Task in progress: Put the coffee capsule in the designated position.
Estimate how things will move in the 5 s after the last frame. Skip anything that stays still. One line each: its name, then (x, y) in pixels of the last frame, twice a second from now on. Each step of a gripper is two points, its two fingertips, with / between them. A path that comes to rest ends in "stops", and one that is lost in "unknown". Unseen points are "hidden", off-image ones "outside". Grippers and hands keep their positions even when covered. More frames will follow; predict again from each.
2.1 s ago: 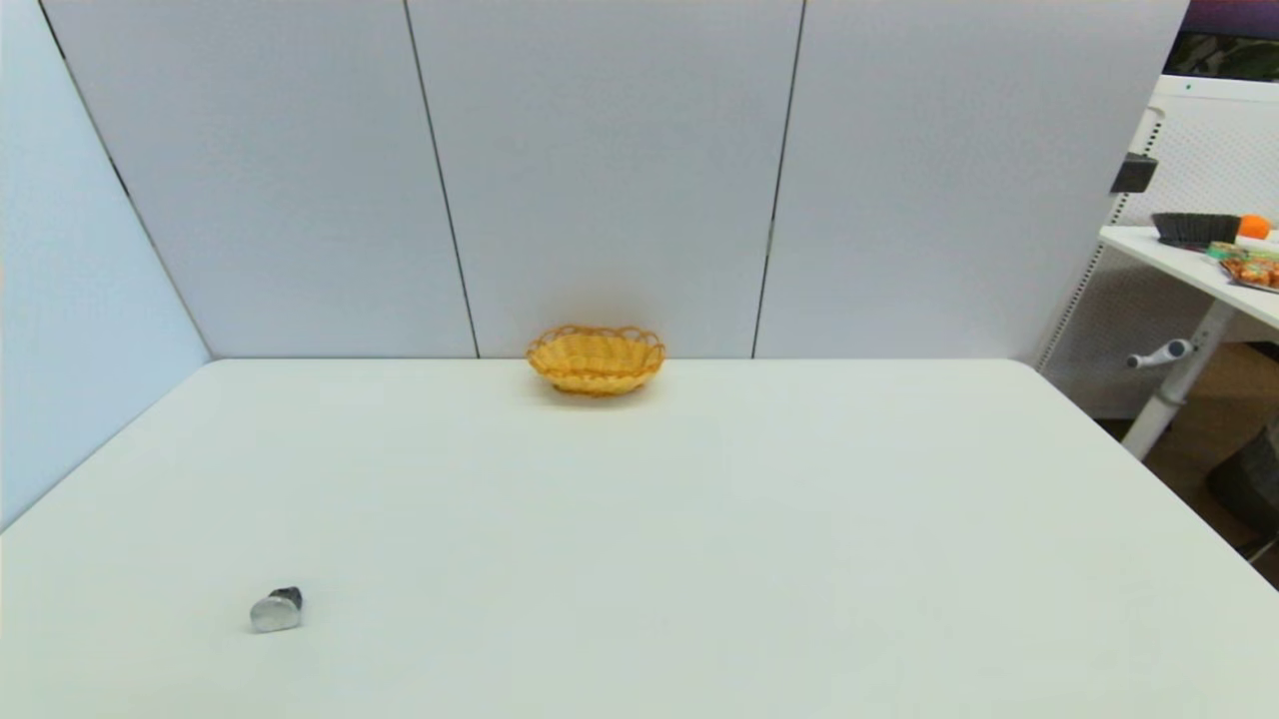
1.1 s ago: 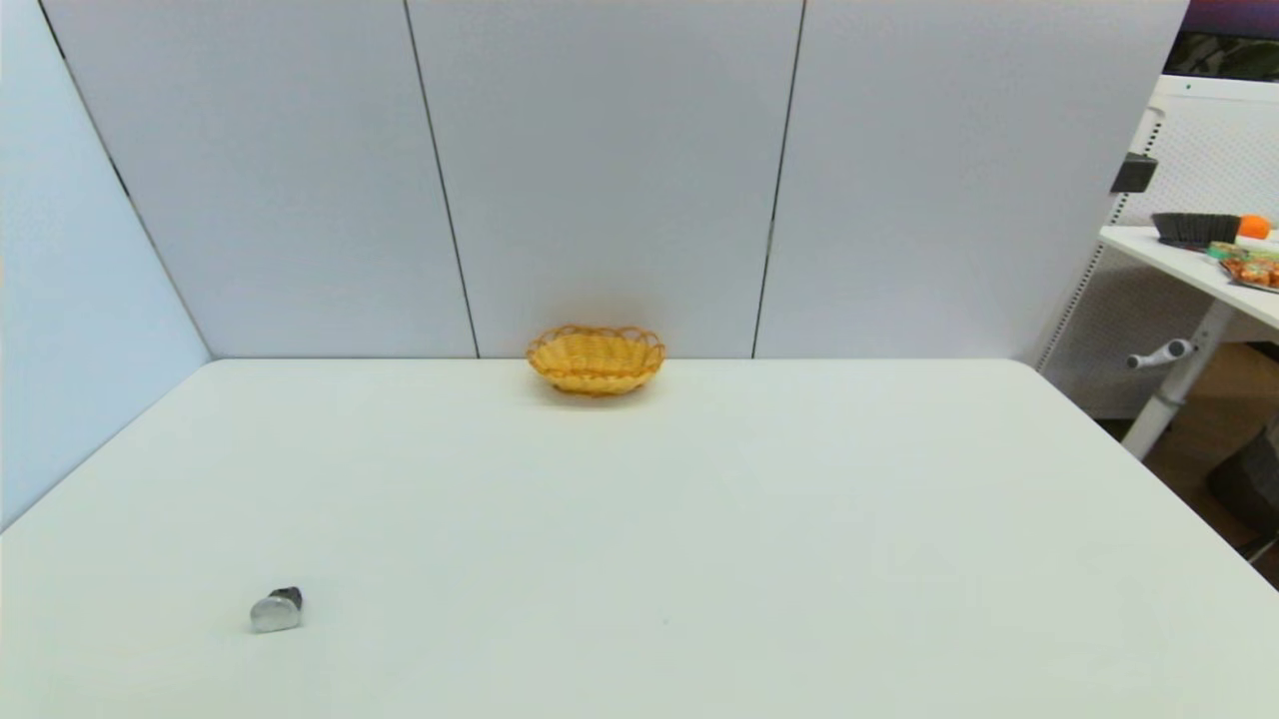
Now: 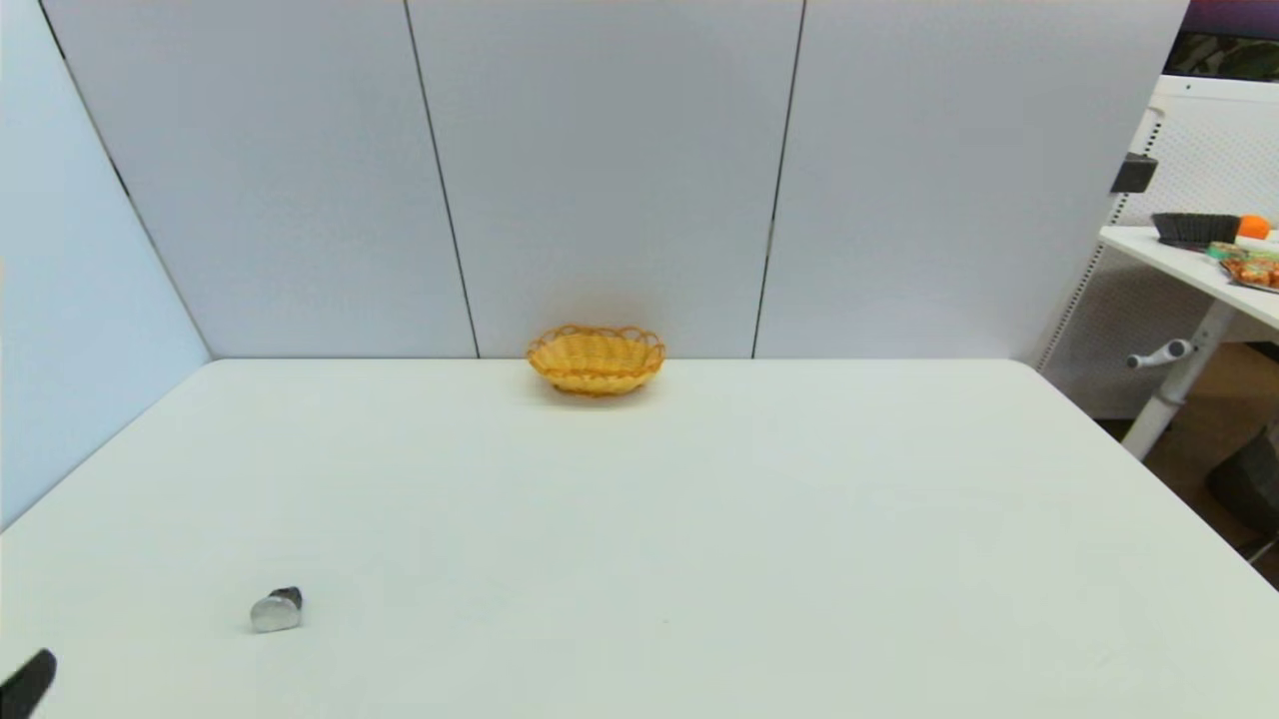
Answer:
robot's left gripper: outside/(46, 653) outside/(36, 255) (79, 167)/(220, 180) (208, 242)/(291, 305) (252, 399)/(224, 512) (268, 502)/(181, 617) (277, 527)/(204, 634) (288, 532)/(226, 634) (303, 533)/(250, 633) (310, 536)/(261, 634) (317, 532)/(271, 628)

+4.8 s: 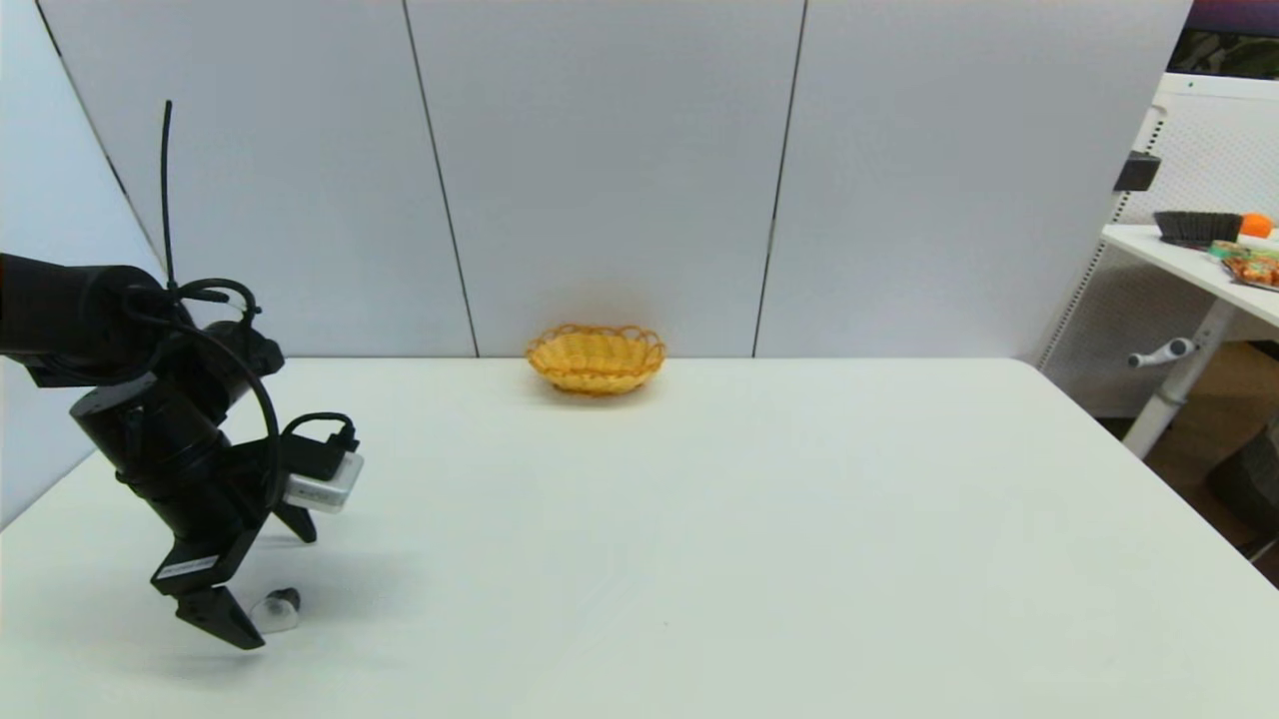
silver and black coffee capsule: (276, 609) (276, 609) (276, 609) (281, 591) (286, 573) (303, 530) (430, 389) (636, 300) (729, 282) (715, 339) (701, 355)
robot's left gripper: (312, 539)/(263, 636) (320, 529)/(275, 624) (320, 530)/(275, 625) (312, 547)/(283, 610) (302, 570)/(293, 589) (313, 521)/(305, 541) (431, 383)/(431, 402) (632, 291)/(643, 306) (723, 275)/(737, 284) (708, 335)/(721, 342) (700, 348)/(713, 354)

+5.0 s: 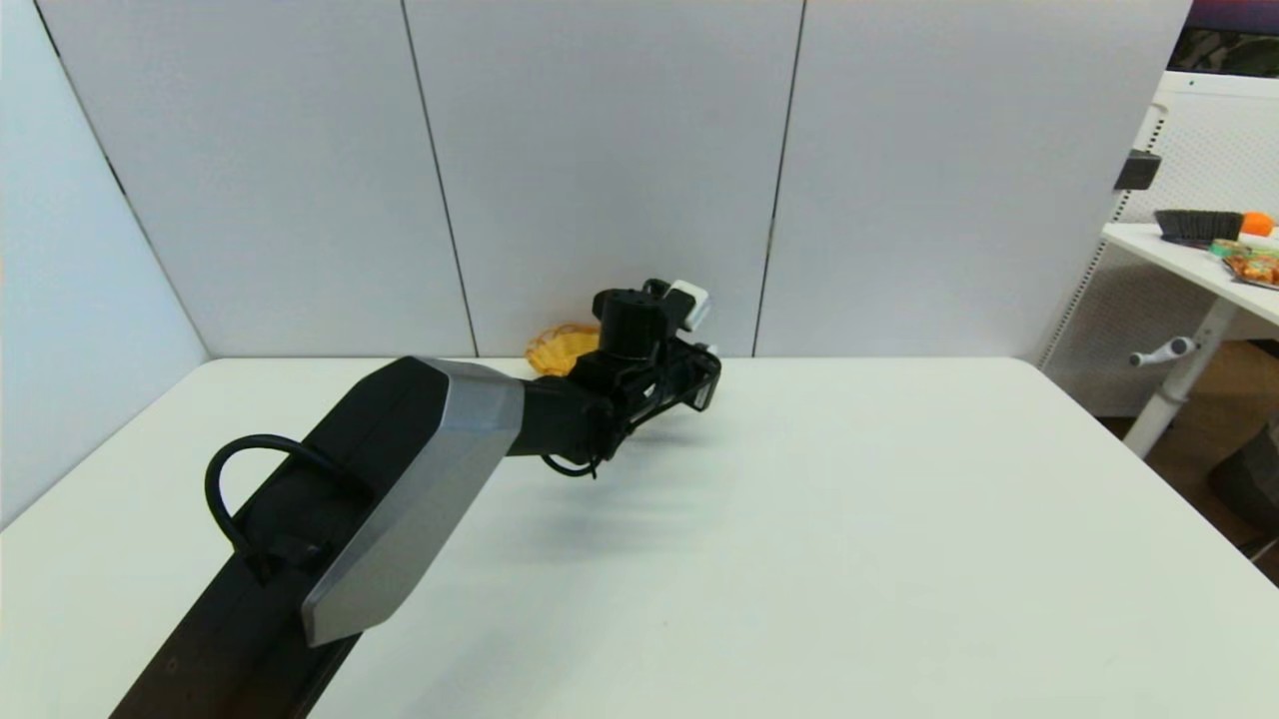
silver and black coffee capsule: (701, 355) (681, 369) (669, 377) stops
robot's left gripper: (700, 348)/(713, 354) (680, 339)/(722, 359) (658, 282)/(718, 307) (567, 140)/(657, 164) outside/(304, 2) outside outside outside outside outside outside

